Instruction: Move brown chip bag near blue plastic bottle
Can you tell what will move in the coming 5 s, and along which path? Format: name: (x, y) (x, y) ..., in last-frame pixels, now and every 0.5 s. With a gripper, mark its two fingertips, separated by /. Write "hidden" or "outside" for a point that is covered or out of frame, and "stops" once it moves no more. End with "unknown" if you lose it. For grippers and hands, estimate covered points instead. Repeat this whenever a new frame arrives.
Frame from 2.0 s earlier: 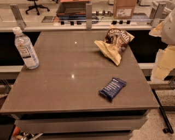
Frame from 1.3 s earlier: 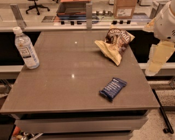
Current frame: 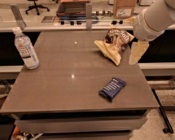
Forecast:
brown chip bag: (115, 45) (115, 45) (115, 45) (115, 45) (115, 45) (115, 45) (115, 45) (115, 45) (115, 45) (114, 44) (112, 41)
robot gripper with yellow fingers: (124, 21)/(132, 63) (119, 21)/(130, 61) (116, 21)/(127, 60) (113, 23)/(125, 60) (110, 25)/(122, 60) (109, 27)/(122, 61) (109, 28)/(122, 61) (107, 30)/(121, 62) (106, 31)/(120, 62) (106, 36)/(117, 60) (107, 40)/(112, 53)

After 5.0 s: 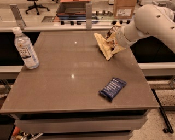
brown chip bag: (112, 41) (112, 41) (112, 41) (114, 40) (119, 40) (123, 37) (126, 31) (125, 24) (119, 23) (110, 24) (98, 27)
robot gripper with yellow fingers: (107, 40)/(112, 53) (107, 42)/(110, 51) (107, 43)/(109, 49) (107, 42)/(109, 45) (110, 38)/(111, 40) (114, 31)/(115, 33) (116, 23)/(118, 26) (114, 15)/(116, 18) (108, 12)/(109, 15) (98, 11)/(101, 14) (86, 13)/(89, 17)

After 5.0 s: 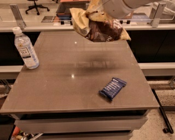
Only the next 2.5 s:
brown chip bag: (98, 27) (81, 31) (68, 37) (62, 40) (59, 41) (63, 65)
robot gripper with yellow fingers: (86, 13)/(89, 17) (71, 18)/(73, 22) (59, 24)/(62, 28) (54, 28)/(56, 31) (51, 29)/(54, 32) (47, 22)/(57, 38)

